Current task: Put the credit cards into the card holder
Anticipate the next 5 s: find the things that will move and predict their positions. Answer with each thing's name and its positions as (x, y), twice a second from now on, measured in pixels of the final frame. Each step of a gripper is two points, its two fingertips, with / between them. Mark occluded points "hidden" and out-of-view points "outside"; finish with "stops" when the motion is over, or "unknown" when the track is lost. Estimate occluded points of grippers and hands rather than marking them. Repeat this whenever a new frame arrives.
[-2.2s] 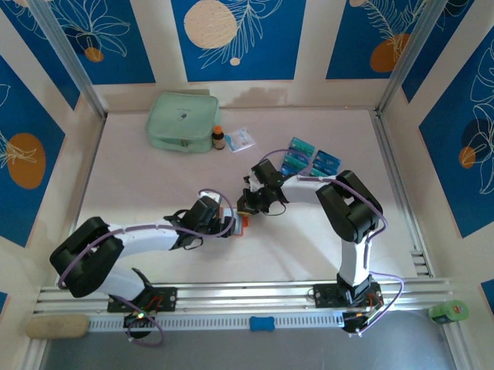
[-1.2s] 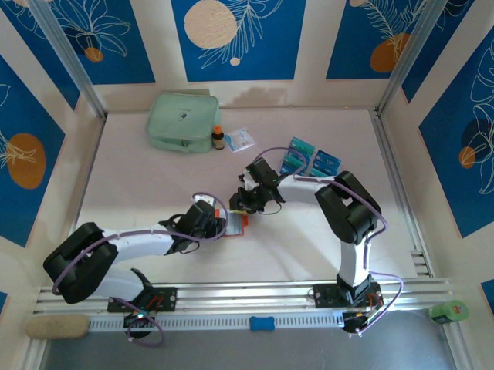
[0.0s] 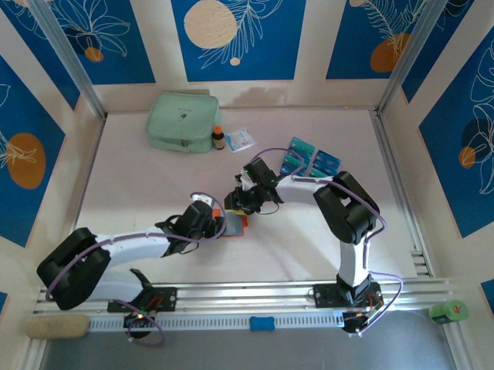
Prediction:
robot's left gripper: (204, 219)/(222, 221) (192, 208)/(217, 209) (181, 211)/(207, 210) (180, 219)/(206, 219) (180, 224)/(207, 224) (180, 223)/(206, 223) (184, 221)/(210, 222) (193, 219)/(218, 221) stops
robot's right gripper: (226, 209)/(233, 211) (217, 208)/(227, 211) (205, 208)/(216, 211) (204, 208)/(214, 213) (213, 199)/(224, 203) (240, 209)/(253, 211) (249, 216)/(250, 216) (260, 217)/(260, 217) (265, 208)/(272, 209) (279, 169)/(289, 167) (289, 169)/(297, 165)

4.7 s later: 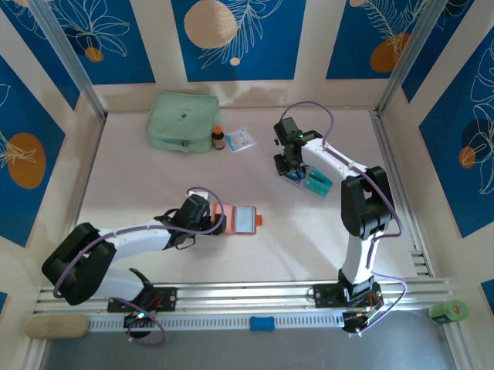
blue credit card: (294, 173) (293, 173) (292, 172) hidden hidden hidden (249, 205) (240, 210) (237, 211) stops
robot's right gripper: (284, 170)/(293, 167) (290, 170)/(298, 166) (291, 170)/(295, 168) (289, 172)/(290, 172) (282, 164)/(282, 164) (265, 177)/(265, 177) (254, 200)/(255, 200) (245, 208)/(246, 208) (242, 208)/(242, 208) (242, 210)/(242, 210) (240, 212)/(240, 212)

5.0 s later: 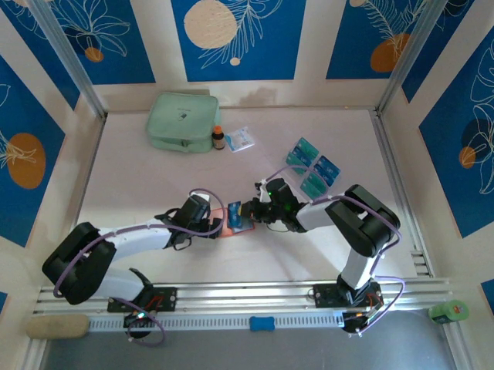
blue credit card: (235, 214) (233, 217) (232, 218) (232, 219) (231, 220) (230, 221) (229, 221) (228, 221) (228, 221) (227, 221) (221, 223)
robot's left gripper: (191, 219)/(216, 224) (189, 219)/(215, 223) (188, 219)/(214, 223) (188, 219)/(213, 223) (188, 219)/(214, 223) (188, 219)/(214, 223) (188, 219)/(213, 221) (188, 219)/(213, 221) (186, 216)/(212, 216) (180, 223)/(206, 221) (179, 223)/(205, 221)
robot's right gripper: (240, 212)/(240, 212) (238, 214)/(238, 214) (237, 215)/(237, 215) (238, 217)/(238, 217) (235, 218)/(235, 218) (235, 214)/(242, 216) (231, 212)/(233, 212) (225, 217)/(225, 217) (232, 204)/(232, 204) (232, 215)/(232, 215) (228, 218)/(228, 218)

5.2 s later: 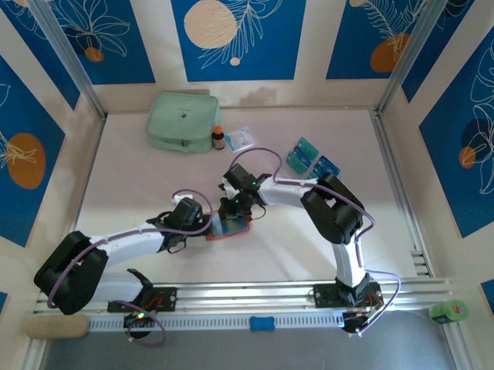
red card holder: (228, 224) (227, 224) (227, 224) (230, 221) (238, 221) stops
robot's right gripper: (223, 219)/(223, 219) (229, 213)/(229, 213) (244, 209)/(254, 208) (259, 215)/(259, 215) (261, 214)/(269, 213) (246, 211)/(246, 211) (238, 217)/(238, 217) (232, 220)/(232, 220) (233, 217)/(233, 217) (234, 213)/(235, 213) (235, 218)/(235, 218)

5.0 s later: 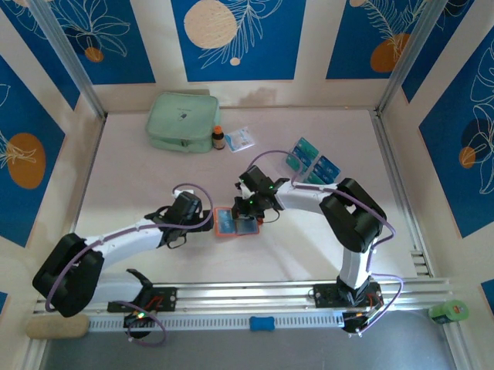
robot's left gripper: (180, 219)/(206, 217) (180, 220)/(207, 218) (188, 208)/(214, 207) (211, 207)/(236, 207) (215, 216)/(241, 216) (212, 217)/(237, 220) (209, 220)/(231, 223) (211, 220)/(230, 222) (211, 219)/(230, 222) (207, 216)/(231, 219) (189, 216)/(214, 216)
robot's right gripper: (235, 218)/(235, 218) (233, 222)/(233, 222) (235, 213)/(235, 214) (249, 204)/(249, 204) (248, 208)/(248, 208) (243, 214)/(243, 214) (242, 214)/(242, 214) (243, 212)/(248, 213) (241, 214)/(246, 215) (235, 214)/(241, 215) (219, 213)/(233, 216)

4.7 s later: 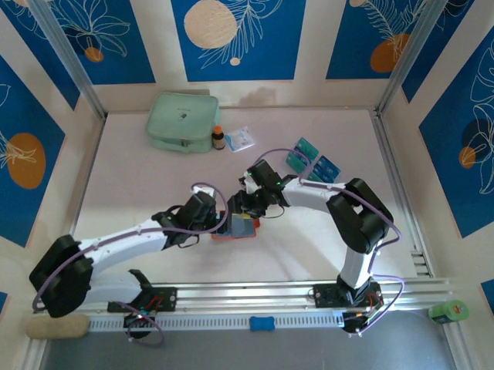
robot's left gripper: (201, 214)/(226, 217) (182, 217)/(208, 216) (172, 221)/(197, 220) (170, 223)/(197, 221) (180, 209)/(208, 210) (190, 204)/(216, 205) (193, 202)/(218, 202) (195, 204)/(221, 204) (198, 202)/(223, 201) stops
robot's right gripper: (228, 213)/(238, 215) (217, 217)/(231, 221) (211, 218)/(226, 222) (212, 212)/(227, 216) (243, 208)/(259, 209) (251, 216)/(261, 216) (259, 216)/(259, 216) (265, 214)/(273, 215) (292, 171)/(304, 172) (308, 181)/(318, 179) (310, 185)/(318, 182)

